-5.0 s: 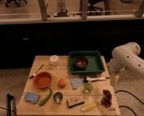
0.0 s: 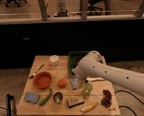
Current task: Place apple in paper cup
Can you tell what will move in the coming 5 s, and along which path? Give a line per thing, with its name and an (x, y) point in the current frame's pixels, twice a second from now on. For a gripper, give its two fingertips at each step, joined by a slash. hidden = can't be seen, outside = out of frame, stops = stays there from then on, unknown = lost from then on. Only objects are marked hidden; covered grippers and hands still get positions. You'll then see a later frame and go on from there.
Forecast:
robot's right gripper: (80, 88)/(73, 72) (74, 89)/(68, 73) (69, 89)/(63, 73) (68, 88)/(61, 74) (67, 89)/(60, 75) (66, 88)/(60, 75) (66, 88)/(60, 75) (66, 88)/(60, 75) stops

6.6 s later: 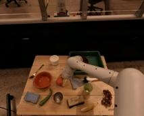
red-orange apple: (60, 81) (61, 79) (61, 77) (62, 75) (62, 72) (63, 70) (63, 68) (64, 66) (62, 64) (60, 63) (59, 61)
robot's right gripper: (63, 87)/(59, 80) (61, 83)/(61, 82) (63, 82)/(62, 81) (64, 80)/(64, 79) (65, 78)/(64, 77) (64, 73)/(63, 72) (63, 69)/(63, 68) (63, 65)/(62, 64) (61, 62)/(61, 61) (59, 60)/(59, 59) (57, 59)/(57, 58)

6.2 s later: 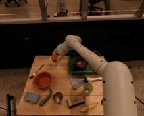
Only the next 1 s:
red-orange apple: (55, 58) (54, 57) (53, 54)
robot's right gripper: (54, 58)/(54, 57) (53, 57)/(53, 56) (52, 55)/(52, 54)

